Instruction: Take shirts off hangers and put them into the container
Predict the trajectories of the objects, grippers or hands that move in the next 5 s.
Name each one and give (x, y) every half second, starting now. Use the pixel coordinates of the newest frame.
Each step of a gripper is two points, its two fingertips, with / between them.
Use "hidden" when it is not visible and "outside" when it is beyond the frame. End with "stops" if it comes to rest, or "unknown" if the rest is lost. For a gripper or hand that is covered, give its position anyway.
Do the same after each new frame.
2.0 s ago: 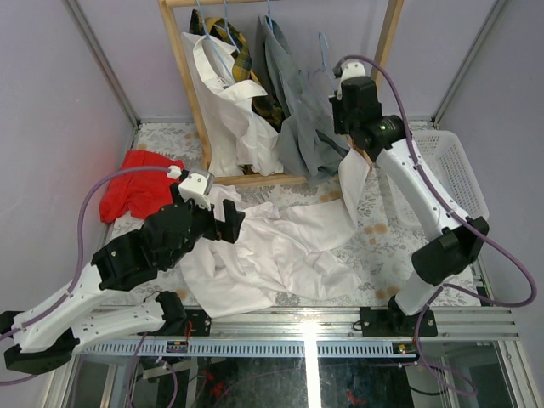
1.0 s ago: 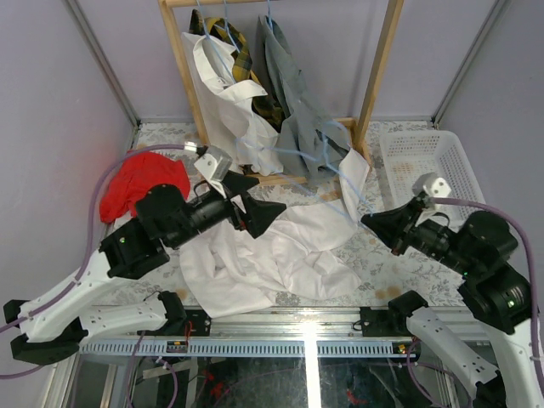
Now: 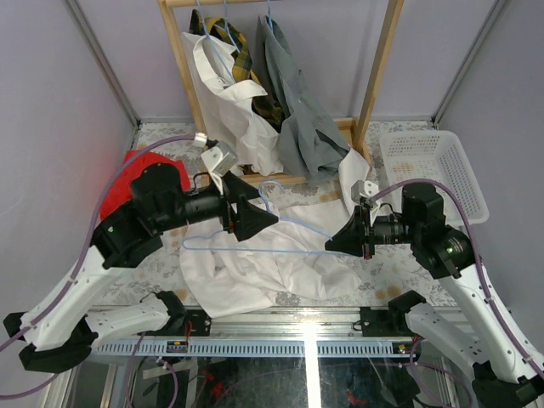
light blue wire hanger: (259, 230) (250, 224) (241, 217) (239, 218) (242, 222) (242, 221) (241, 217) (248, 208) (276, 176) (306, 131) (332, 94)
robot's left gripper: (263, 194)/(278, 214) (279, 208)/(280, 211) (248, 173)/(249, 173) (229, 176)/(229, 176) (233, 182)/(233, 182) (229, 178)/(230, 178) (225, 174)/(226, 174) (228, 187)/(261, 183) (225, 176)/(252, 182) (222, 176)/(249, 180) (235, 183)/(266, 187)
robot's right gripper: (325, 245)/(325, 245) (325, 248)/(325, 248) (330, 224)/(349, 206) (298, 220)/(320, 205) (250, 244)/(278, 226) (230, 273)/(255, 250) (245, 261)/(246, 260) (277, 249)/(277, 249) (311, 235)/(311, 235) (348, 182)/(348, 182) (361, 137)/(361, 137)

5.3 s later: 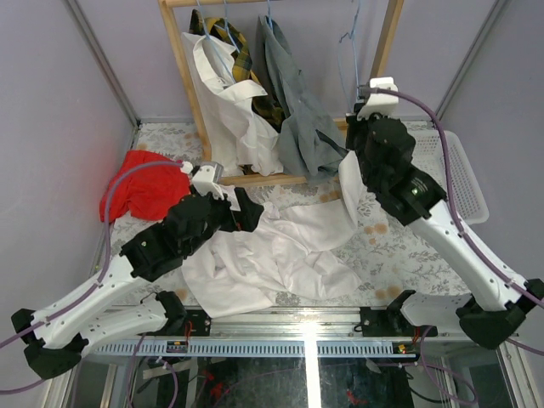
light blue wire hanger: (350, 68) (335, 65) (339, 47) (333, 55) (340, 53) (332, 55) (338, 52) stops
white long-sleeved shirt: (268, 248) (268, 248) (268, 248) (268, 248) (268, 248) (268, 248) (268, 248) (268, 248) (289, 239) (299, 245) (308, 252)
robot's left gripper: (231, 202)/(262, 205) (209, 218)/(238, 221) (203, 226)/(233, 228) (195, 226)/(225, 227) (190, 228)/(220, 227) stops
robot's right gripper: (357, 114)/(357, 114) (346, 101)/(346, 101) (346, 81)/(346, 81) (338, 102)/(345, 102) (345, 139)/(379, 140) (306, 197)/(330, 191) (249, 227)/(273, 211) (251, 228)/(260, 223) (293, 197)/(293, 197) (295, 257)/(299, 256) (285, 250)/(313, 235)

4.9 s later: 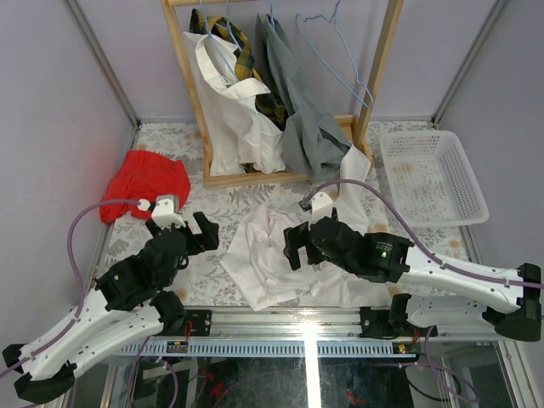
white long-sleeved shirt: (308, 252) (308, 252) (306, 248) (309, 219) (364, 163) (403, 161) (408, 175) stops
robot's right gripper: (285, 251)/(313, 237) (286, 261)/(306, 240) (291, 267)/(296, 262) (317, 201)/(317, 200) (391, 140)/(392, 140) (467, 122)/(468, 122) (431, 181)/(431, 181) (422, 147)/(446, 156) (357, 157)/(380, 158) (359, 154)/(382, 155) (362, 153)/(369, 155)

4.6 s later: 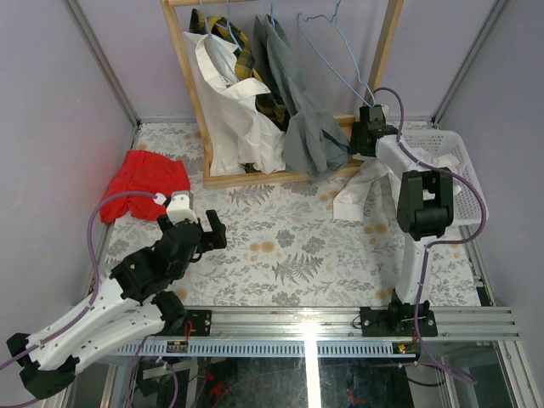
white long-sleeved shirt: (409, 178) (409, 178) (408, 177) (408, 177) (410, 173) (412, 167) (414, 168) (417, 174) (418, 176) stops
robot's right gripper: (358, 152)/(380, 154) (365, 156)/(365, 156) (392, 126)/(392, 126) (389, 135)/(407, 144) (346, 176)/(364, 185) (376, 155)/(377, 155) (444, 168)/(444, 168) (432, 165)/(449, 177) (401, 173)/(413, 187) (433, 174)/(433, 174) (424, 162)/(439, 170)

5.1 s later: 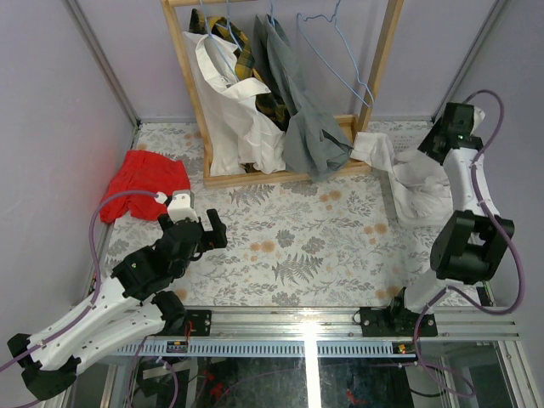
white long-sleeved shirt: (420, 178) (420, 178) (420, 178) (420, 178) (422, 178) (427, 183) (427, 183) (427, 184) (420, 186) (411, 189) (412, 190)
white plastic basket: (432, 178) (432, 178) (432, 178) (432, 178) (432, 178) (432, 178) (433, 178) (433, 178) (426, 181) (415, 184) (415, 184)
robot's right gripper: (426, 152)/(442, 161) (370, 139)/(384, 146) (353, 136)/(368, 145) (359, 138)/(366, 142) (386, 132)/(386, 132) (439, 167)/(439, 167) (427, 156)/(438, 163) (399, 187)/(406, 192) (399, 205)/(400, 206) (379, 204)/(384, 206) (390, 170)/(395, 173)

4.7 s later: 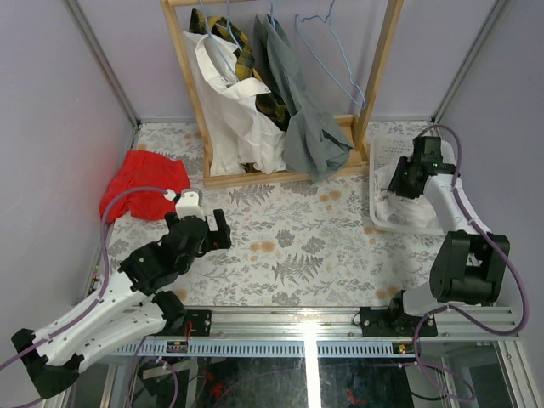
grey shirt: (301, 110) (301, 110) (301, 110) (301, 110) (301, 110) (301, 110) (304, 109) (307, 109) (310, 109) (314, 111) (318, 113)
light blue wire hanger: (279, 55) (279, 55) (279, 55) (279, 55) (279, 55) (280, 55) (286, 54) (292, 53) (299, 53) (306, 53) (314, 54)
robot's right gripper: (389, 191)/(396, 194) (380, 186)/(384, 188) (401, 140)/(416, 148) (358, 134)/(376, 140) (313, 130)/(340, 123) (287, 97)/(318, 91) (279, 86)/(299, 84) (290, 79)/(302, 77) (290, 69)/(302, 67) (302, 86)/(319, 85) (311, 91)/(324, 90)

